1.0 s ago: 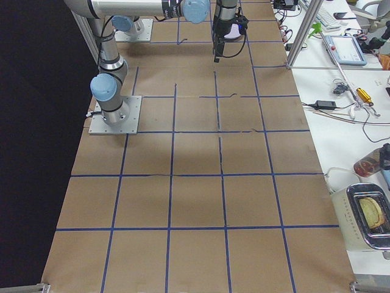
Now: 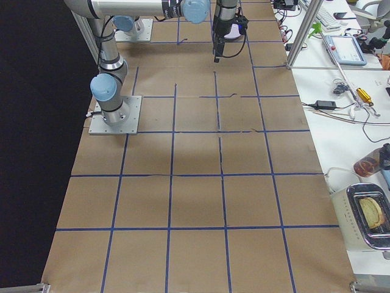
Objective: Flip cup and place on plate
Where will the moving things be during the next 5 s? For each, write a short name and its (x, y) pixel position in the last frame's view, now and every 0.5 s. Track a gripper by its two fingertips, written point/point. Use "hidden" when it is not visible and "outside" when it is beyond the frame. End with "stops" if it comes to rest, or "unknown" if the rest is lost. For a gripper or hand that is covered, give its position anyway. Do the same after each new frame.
robot's left gripper: outside outside outside outside outside outside (177, 2)/outside (177, 4)/outside (177, 5)/outside (176, 3)/(176, 1) outside

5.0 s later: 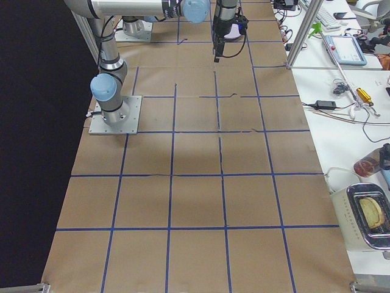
robot's left gripper: outside outside outside outside outside outside (220, 12)/(220, 12) (218, 19)/(218, 20) (219, 15)/(219, 19) outside/(214, 5) outside

